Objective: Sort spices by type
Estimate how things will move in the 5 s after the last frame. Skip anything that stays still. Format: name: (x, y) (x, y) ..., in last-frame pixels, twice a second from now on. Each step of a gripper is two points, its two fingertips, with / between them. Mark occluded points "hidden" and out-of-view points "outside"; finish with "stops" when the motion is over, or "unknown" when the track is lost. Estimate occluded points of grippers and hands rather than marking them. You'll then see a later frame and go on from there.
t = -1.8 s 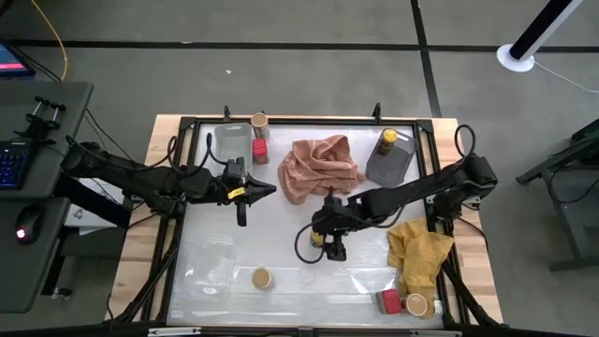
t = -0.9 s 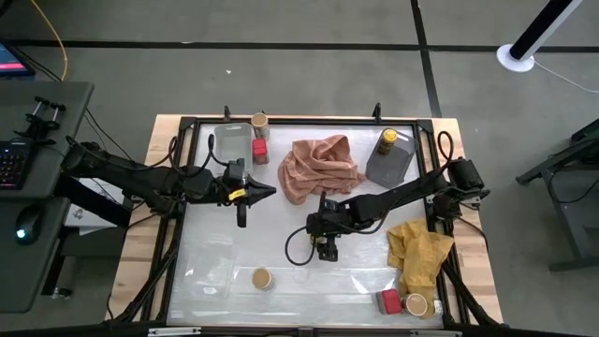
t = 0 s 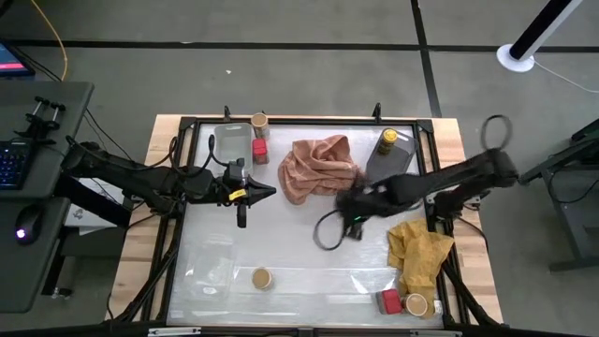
robot's right gripper: (339, 216)/(343, 203) (393, 153)/(405, 146) (380, 149)/(392, 148) (375, 149)/(387, 147) (375, 148)/(387, 146) (373, 148)/(385, 144) (374, 146)/(390, 141) (369, 136)/(385, 128) (353, 169)/(365, 157) (339, 214)/(350, 198) (325, 247)/(332, 230)

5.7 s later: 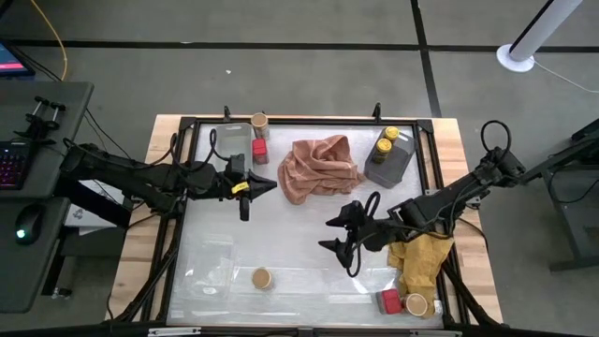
tan-lidded spice jar: (263, 279) (263, 279) (263, 279) hidden (263, 279) hidden hidden hidden (274, 270) hidden hidden
robot's left gripper: (277, 184)/(277, 185) (268, 248)/(262, 265) (253, 264)/(250, 285) (257, 265)/(252, 287) (261, 254)/(260, 283) (265, 263)/(260, 292) (268, 263)/(263, 290) (271, 256)/(268, 283) (270, 250)/(270, 266) (214, 229)/(212, 247) (214, 239)/(212, 255)
robot's right gripper: (320, 243)/(326, 225) (325, 246)/(331, 228) (328, 238)/(334, 219) (330, 237)/(337, 218) (333, 236)/(340, 217) (334, 235)/(341, 217) (334, 235)/(341, 217) (331, 228)/(341, 212) (330, 225)/(340, 209) (329, 221)/(340, 205) (329, 220)/(340, 204)

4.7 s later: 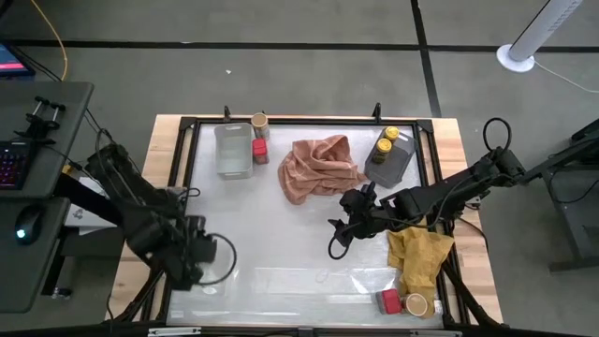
robot's left gripper: (206, 246)/(202, 264) (220, 240)/(219, 257) (222, 238)/(220, 262) (218, 220)/(217, 245) (245, 142)/(263, 156) (252, 121)/(268, 125) (256, 118)/(272, 125) (260, 117)/(270, 123) (250, 123)/(256, 137) (215, 251)/(212, 270) (217, 269)/(216, 287)
robot's right gripper: (329, 221)/(340, 204) (329, 220)/(340, 204) (329, 220)/(340, 204) (331, 223)/(341, 206) (327, 204)/(340, 190) (315, 192)/(328, 183) (315, 193)/(328, 184) (315, 193)/(328, 184) (319, 196)/(332, 184) (323, 203)/(335, 190) (323, 203)/(335, 190)

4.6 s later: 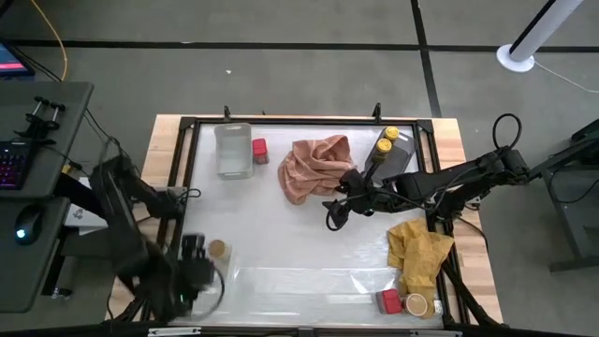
robot's left gripper: (211, 264)/(208, 283) (217, 268)/(216, 286) (221, 271)/(221, 289) (224, 262)/(225, 284) (217, 252)/(218, 275) (209, 292)/(209, 293) (215, 283)/(215, 283) (205, 242)/(205, 242) (258, 189)/(258, 189) (273, 182)/(273, 182) (277, 177)/(277, 177)
robot's right gripper: (323, 203)/(335, 190) (323, 203)/(335, 190) (323, 203)/(335, 190) (323, 203)/(335, 190) (323, 203)/(335, 190) (324, 204)/(335, 190) (324, 204)/(336, 191) (324, 205)/(336, 191) (345, 174)/(359, 163) (406, 284)/(417, 271) (425, 311)/(426, 310)

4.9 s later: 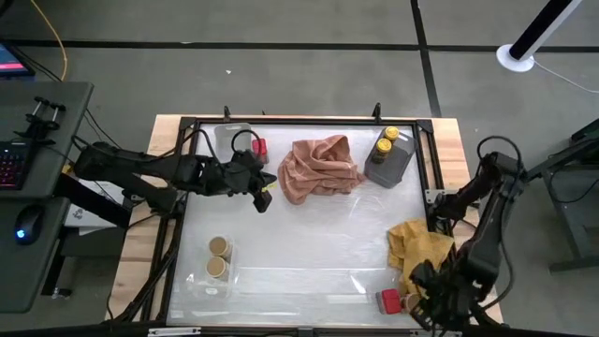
tan-lidded spice jar: (414, 304) hidden hidden hidden hidden (290, 219) (280, 221) (277, 220) (277, 220) (280, 216) (278, 213)
yellow cloth: (418, 259) (418, 257) (418, 254) (416, 251) (413, 248) stops
robot's left gripper: (276, 178)/(276, 178) (278, 177)/(278, 177) (279, 178)/(279, 178) (279, 178)/(279, 178) (277, 211)/(277, 211) (269, 231)/(269, 231) (276, 219)/(276, 227) (283, 205)/(280, 231) (277, 203)/(277, 229) (279, 205)/(277, 227) (276, 200)/(276, 215)
robot's right gripper: (427, 314)/(434, 308) (418, 312)/(418, 311) (417, 300)/(417, 300) (382, 255)/(382, 255) (335, 226)/(335, 226) (280, 215)/(280, 215) (321, 182)/(321, 182) (359, 191)/(359, 191) (356, 200)/(356, 200) stops

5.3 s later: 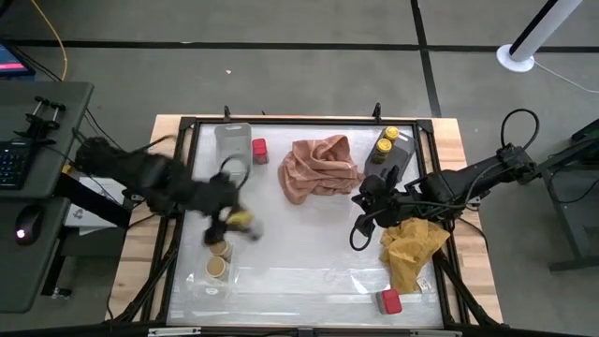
tan-lidded spice jar: (247, 226) (198, 296) (204, 291) hidden hidden hidden (216, 285) stops
robot's left gripper: (245, 209)/(244, 226) (201, 284)/(197, 303) (208, 271)/(206, 289) (214, 273)/(212, 292) (219, 275)/(217, 297) (219, 275)/(218, 297) (217, 277)/(216, 299) (212, 267)/(209, 290) (238, 190)/(247, 209) (291, 161)/(301, 177) (297, 164)/(305, 178)
robot's right gripper: (353, 199)/(353, 199) (352, 195)/(352, 195) (351, 194)/(351, 194) (351, 194)/(351, 194) (351, 194)/(351, 194) (351, 194)/(351, 194) (351, 194)/(351, 194) (351, 195)/(351, 195) (352, 195)/(352, 195) (355, 190)/(355, 190) (353, 182)/(353, 182)

